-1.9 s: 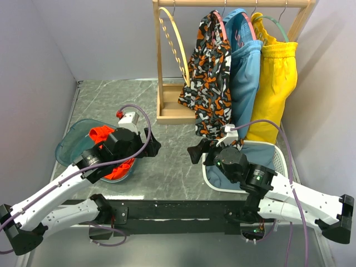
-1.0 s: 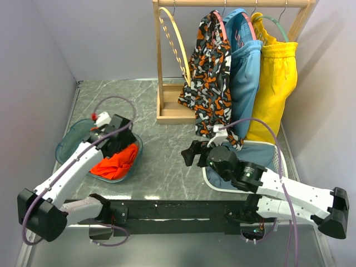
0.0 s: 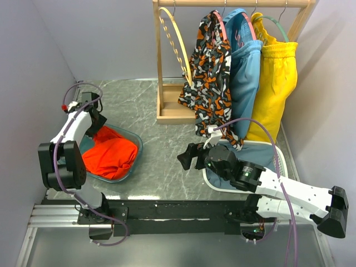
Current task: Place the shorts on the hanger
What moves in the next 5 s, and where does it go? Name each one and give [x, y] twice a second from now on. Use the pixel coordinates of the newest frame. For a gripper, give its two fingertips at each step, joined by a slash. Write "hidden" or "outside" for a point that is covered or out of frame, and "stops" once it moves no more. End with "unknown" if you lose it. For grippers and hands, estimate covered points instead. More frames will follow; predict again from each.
orange shorts: [109, 154] [107, 150] [112, 142] [122, 146] [135, 156] [139, 156] [138, 157] [137, 150] [144, 119] [168, 136] [166, 157]
robot's left gripper: [93, 137]/[100, 127] [95, 120]/[95, 120] [89, 81]/[89, 81] [141, 119]/[141, 119] [120, 142]/[134, 137] [116, 145]/[126, 142] [123, 151]/[134, 149] [121, 143]/[121, 143] [98, 86]/[98, 86] [128, 96]/[128, 96] [141, 137]/[141, 137]
robot's right gripper: [178, 156]/[195, 152] [174, 158]/[190, 152] [148, 142]/[165, 133] [147, 134]/[166, 126] [161, 148]/[180, 143] [162, 154]/[179, 149] [163, 160]/[177, 155] [171, 150]/[171, 150] [186, 94]/[187, 94] [201, 101]/[202, 101] [183, 137]/[197, 135]

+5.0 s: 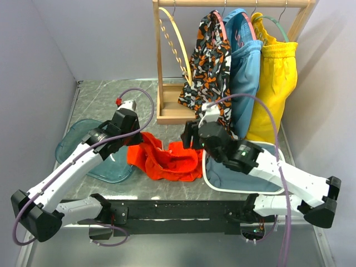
pale yellow hanger: [175, 45] [175, 45] [175, 45] [176, 45] [177, 45] [177, 45] [180, 42] [184, 42] [186, 55] [194, 98] [198, 145]
robot's left gripper: [141, 137]/[141, 137] [143, 137]/[143, 137] [141, 137]/[141, 137] [139, 136]/[139, 136] [139, 137]/[139, 137] [138, 136]/[138, 136] [138, 136]/[138, 136] [138, 136]/[138, 136] [137, 136]/[137, 136] [140, 130]/[140, 130] [138, 127]/[138, 127]
robot's right gripper: [182, 135]/[197, 132] [183, 94]/[202, 92] [179, 61]/[198, 57] [178, 57]/[193, 53] [178, 61]/[189, 58] [184, 61]/[186, 61] [187, 57]/[188, 57] [191, 58]/[193, 57] [192, 66]/[194, 66] [212, 121]/[213, 120] [210, 164]/[212, 163]

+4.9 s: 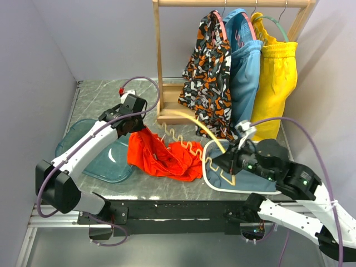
pale yellow hanger: [198, 144] [195, 148] [191, 150] [184, 153] [177, 157] [170, 157] [169, 157] [168, 157] [167, 157] [165, 156] [161, 155]
teal plastic bin: [98, 150] [98, 150] [98, 150] [98, 150] [98, 150] [96, 150] [95, 149] [94, 149] stops
robot's left gripper: [138, 127]/[138, 127] [138, 127]/[138, 127] [138, 127]/[138, 127] [144, 127]/[144, 127] [149, 129]/[149, 129] [139, 132]/[152, 135] [143, 132]/[156, 137] [143, 132]/[155, 135] [150, 133]/[163, 137] [151, 131]/[152, 131] [142, 127]/[142, 127]
robot's right gripper: [212, 159]/[213, 158] [210, 165]/[212, 164] [207, 165]/[209, 164] [200, 164]/[201, 163] [187, 171]/[188, 170] [179, 170]/[180, 169] [178, 169]/[179, 168] [177, 169]/[178, 168] [173, 169]/[175, 168] [170, 168]/[171, 167] [175, 162]/[188, 152]

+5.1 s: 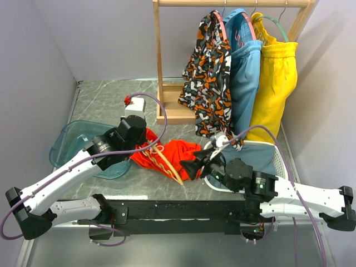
orange shorts: [166, 156] [165, 155] [164, 153] [164, 152] [160, 150] [157, 149] [157, 149] [160, 154] [161, 157] [162, 156] [162, 154]
pale yellow hanger: [160, 155] [158, 156] [157, 157] [156, 157] [144, 155] [133, 152] [137, 144] [148, 142] [156, 143] [157, 140] [157, 134]
robot's left gripper: [141, 127]/[142, 127] [139, 127]/[140, 127] [138, 126]/[139, 126] [137, 126]/[138, 126] [133, 123]/[134, 123] [122, 112]/[123, 112] [115, 105]/[115, 105] [125, 103]/[125, 103] [122, 105]/[123, 105] [122, 106]/[122, 106] [125, 101]/[125, 101]
robot's right gripper: [179, 161]/[191, 153] [173, 173]/[183, 166] [165, 176]/[175, 169] [164, 174]/[178, 166] [173, 165]/[173, 165] [174, 160]/[174, 160] [166, 160]/[166, 160] [169, 157]/[169, 157] [177, 158]/[177, 158] [180, 157]/[180, 157] [172, 144]/[172, 144]

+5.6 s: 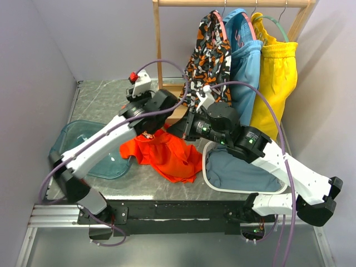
orange shorts: [163, 152] [162, 146] [162, 139] [163, 152] [162, 159] [163, 159] [162, 156] [165, 157] [169, 164] [168, 164] [166, 160]
pale yellow hanger: [156, 127] [156, 117] [154, 110] [158, 123] [158, 131] [161, 131] [166, 129] [175, 131] [178, 136] [177, 136] [171, 131]
robot's left gripper: [131, 99]/[131, 99] [139, 92]/[140, 92] [141, 87]/[142, 87] [152, 94]/[153, 94] [153, 94]/[154, 94] [156, 95]/[156, 95] [148, 90]/[167, 93] [134, 94]/[157, 95] [163, 111]/[180, 114] [172, 102]/[185, 104] [174, 96]/[175, 96]
robot's right gripper: [168, 129]/[168, 129] [168, 116]/[168, 116] [169, 106]/[169, 106] [172, 110]/[179, 108] [168, 143]/[183, 129] [163, 138]/[174, 132] [170, 136]/[180, 131] [179, 138]/[188, 133] [181, 142]/[190, 135] [177, 143]/[186, 135] [173, 140]/[182, 133]

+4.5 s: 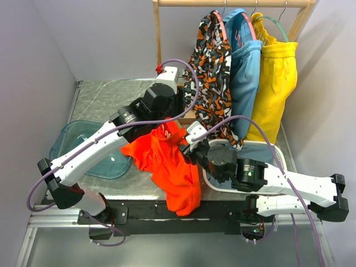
pale yellow hanger: [177, 136] [171, 131] [166, 129] [168, 131] [170, 129] [172, 132] [174, 140] [177, 146] stops
robot's left gripper: [172, 102]/[185, 104] [174, 96]/[175, 96] [160, 93]/[160, 93] [160, 88]/[160, 88] [165, 87]/[165, 87] [164, 85]/[169, 85] [158, 96]/[167, 96] [169, 124]/[177, 124] [162, 125]/[171, 125] [169, 127]/[180, 128] [177, 119]/[183, 120]
robot's right gripper: [177, 143]/[186, 135] [173, 140]/[182, 133] [165, 149]/[180, 141] [155, 158]/[174, 152] [165, 155]/[176, 153] [173, 152]/[184, 148] [177, 155]/[187, 151] [180, 174]/[189, 169] stops

